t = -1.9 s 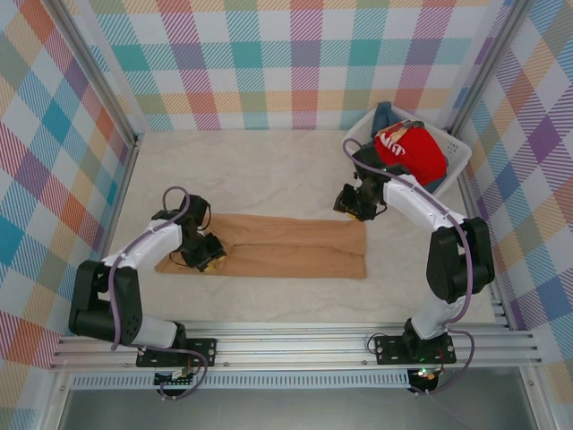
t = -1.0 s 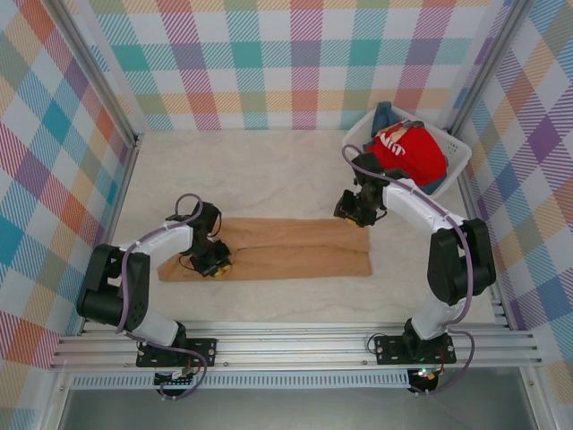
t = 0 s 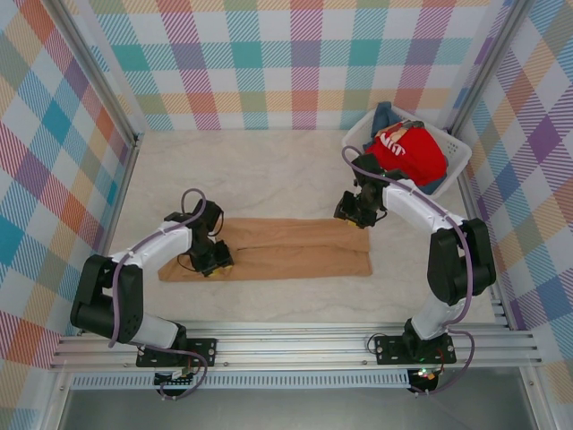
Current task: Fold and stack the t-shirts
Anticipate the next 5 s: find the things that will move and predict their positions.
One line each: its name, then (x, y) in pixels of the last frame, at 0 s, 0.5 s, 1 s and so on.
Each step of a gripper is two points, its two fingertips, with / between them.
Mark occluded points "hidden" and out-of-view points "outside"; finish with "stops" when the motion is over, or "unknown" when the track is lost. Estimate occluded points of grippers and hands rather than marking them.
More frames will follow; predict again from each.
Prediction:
tan t-shirt: (267, 249) (267, 249) (267, 249) (267, 249) (266, 248) (265, 245) (266, 245) (277, 236) (304, 223) stops
robot's left gripper: (219, 272)/(228, 268) (229, 272)/(229, 271) (233, 273)/(233, 273) (220, 243)/(223, 241) (192, 232)/(192, 232) (188, 228)/(193, 224) (199, 249)/(202, 245) (215, 222)/(219, 218) (284, 173)/(288, 168) (281, 165)/(287, 157) (285, 207)/(292, 201)
robot's right gripper: (339, 218)/(348, 223) (338, 218)/(348, 222) (338, 219)/(348, 223) (343, 234)/(348, 237) (348, 244)/(352, 246) (349, 244)/(353, 245) (343, 222)/(348, 224) (353, 244)/(359, 245) (345, 279)/(352, 283) (322, 264)/(332, 271) (324, 231)/(330, 234)

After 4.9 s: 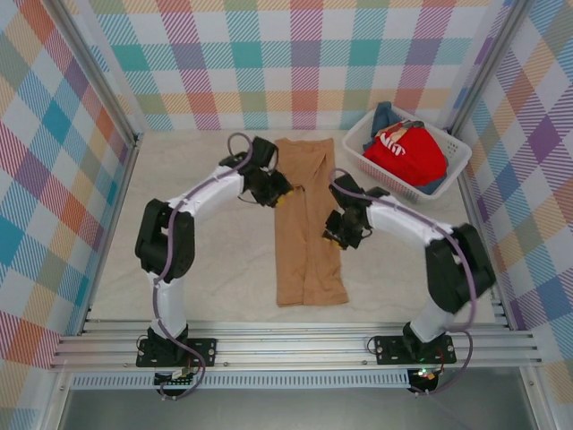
tan t-shirt: (308, 222) (305, 217) (303, 216) (301, 215) (299, 214) (298, 214) (298, 215) (298, 218) (296, 227) (296, 211) (296, 200)
robot's left gripper: (282, 199)/(288, 193) (289, 202)/(294, 197) (272, 191)/(280, 185) (257, 246)/(266, 241) (261, 288)/(269, 284) (270, 287)/(270, 287) (270, 287)/(270, 286) (267, 298)/(268, 298) (269, 293)/(270, 293) (267, 247)/(268, 247) (268, 208)/(269, 208)
robot's right gripper: (328, 239)/(334, 243) (320, 213)/(327, 216) (309, 205)/(319, 210) (329, 232)/(339, 238) (334, 286)/(345, 292) (328, 290)/(337, 295) (322, 283)/(325, 285) (326, 295)/(326, 295) (328, 296)/(328, 296) (325, 243)/(325, 243) (322, 205)/(322, 205)

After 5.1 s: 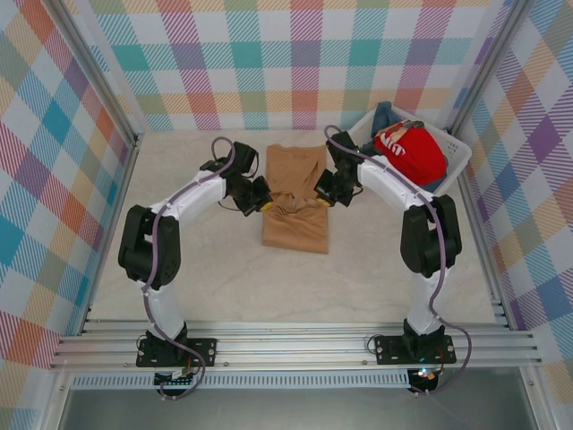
tan t-shirt: (296, 199) (296, 197) (296, 195) (296, 195) (297, 196) (297, 196) (297, 196) (296, 199) (293, 219) (290, 252) (292, 253)
robot's left gripper: (268, 204)/(268, 204) (264, 188)/(271, 181) (254, 215)/(260, 209) (272, 196)/(272, 196) (272, 176)/(272, 175) (255, 213)/(263, 207) (264, 244)/(273, 238) (272, 241)/(272, 241) (269, 275)/(269, 275) (260, 284)/(260, 284) (258, 258)/(258, 258)
robot's right gripper: (321, 201)/(322, 202) (318, 181)/(326, 187) (329, 204)/(338, 209) (321, 227)/(323, 229) (319, 234)/(322, 236) (321, 224)/(331, 230) (323, 242)/(334, 249) (324, 241)/(324, 241) (326, 271)/(326, 271) (331, 280)/(331, 280) (322, 243)/(323, 243)

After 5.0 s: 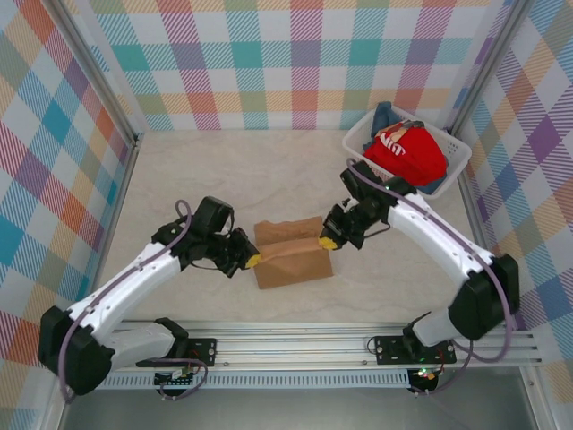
tan t-shirt: (292, 253) (290, 237) (290, 237) (290, 237) (290, 237) (290, 237) (290, 237) (245, 223) (210, 211) (209, 209) (203, 201)
robot's left gripper: (258, 258)/(258, 258) (257, 219)/(263, 211) (248, 222)/(253, 217) (276, 238)/(280, 234) (272, 238)/(281, 230) (236, 245)/(244, 235) (240, 252)/(248, 243) (224, 252)/(233, 243) (217, 259)/(223, 242) (227, 247)/(228, 228) (222, 226)/(221, 218)
robot's right gripper: (322, 243)/(323, 244) (313, 209)/(318, 215) (322, 201)/(330, 206) (314, 228)/(317, 230) (317, 234)/(329, 242) (307, 235)/(321, 242) (313, 246)/(326, 251) (271, 232)/(272, 232) (236, 219)/(244, 225) (286, 208)/(295, 216) (305, 220)/(314, 228)

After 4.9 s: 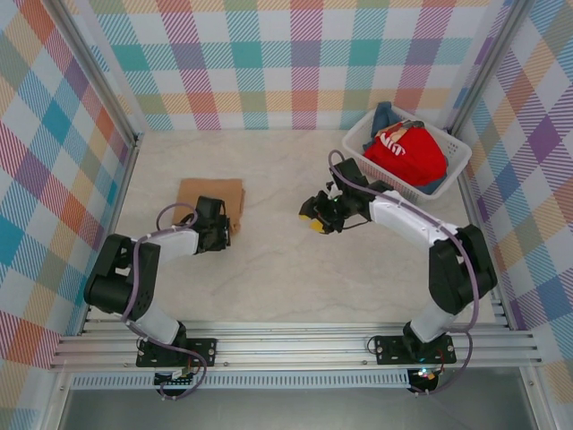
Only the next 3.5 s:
tan t-shirt: (208, 207) (186, 178) (168, 154) stops
robot's left gripper: (226, 235)/(225, 226) (196, 192)/(196, 184) (187, 175)/(187, 167) (184, 182)/(187, 166) (154, 172)/(169, 142) (130, 234)/(160, 212) (160, 242)/(192, 233) (164, 224)/(193, 214)
robot's right gripper: (300, 217)/(309, 225) (320, 231)/(329, 240) (328, 230)/(337, 239) (326, 216)/(338, 227) (338, 190)/(363, 206) (378, 199)/(407, 211) (383, 234)/(416, 237) (387, 208)/(418, 212)

